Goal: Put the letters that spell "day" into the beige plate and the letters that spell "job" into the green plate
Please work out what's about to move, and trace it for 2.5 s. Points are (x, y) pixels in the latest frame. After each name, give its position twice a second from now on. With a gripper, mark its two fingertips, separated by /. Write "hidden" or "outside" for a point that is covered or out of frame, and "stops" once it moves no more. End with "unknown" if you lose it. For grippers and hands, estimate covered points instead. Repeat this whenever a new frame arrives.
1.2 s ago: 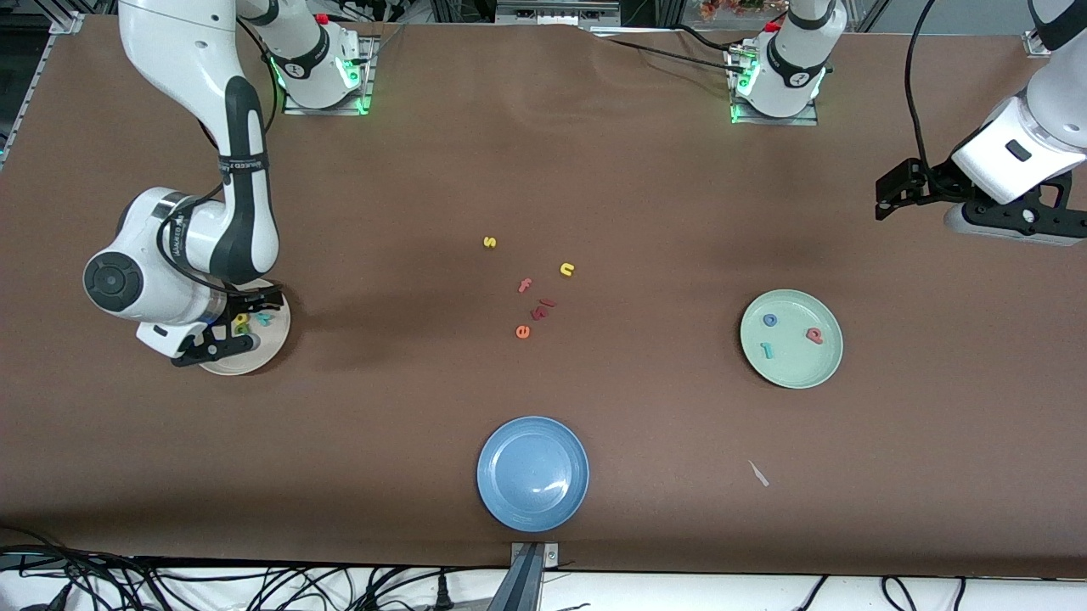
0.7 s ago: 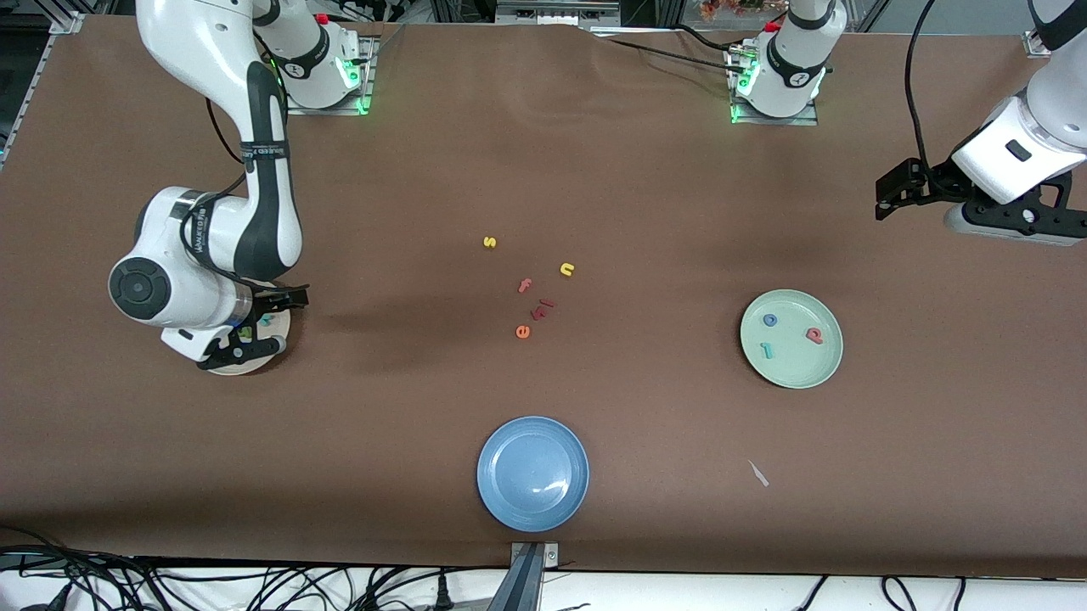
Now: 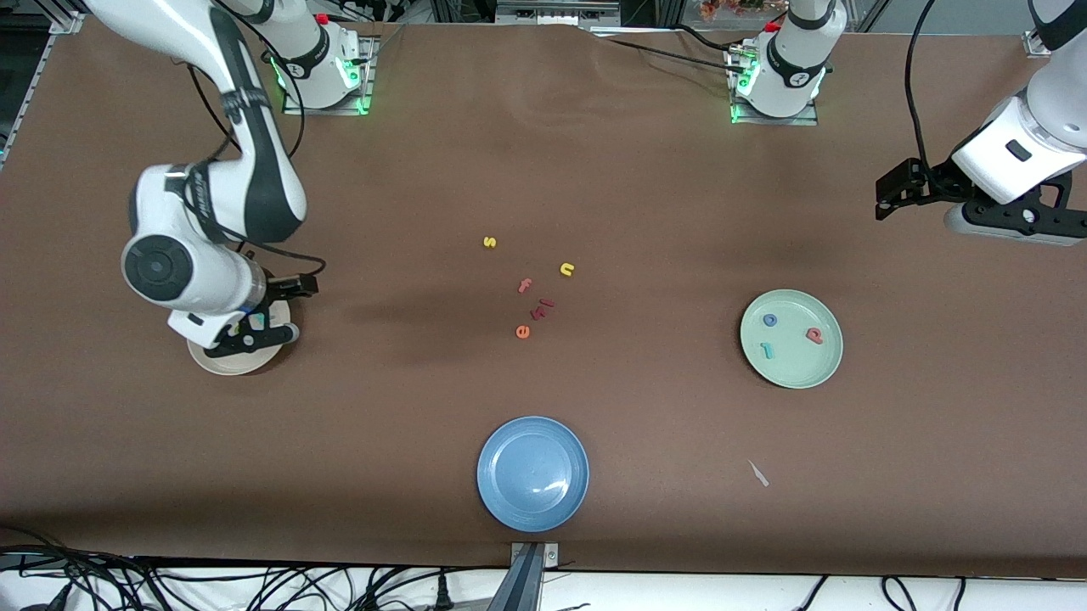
robot's right gripper: (253, 302)/(304, 292) (196, 257)/(254, 248) (135, 199)/(198, 194) (123, 195)/(187, 190) stops

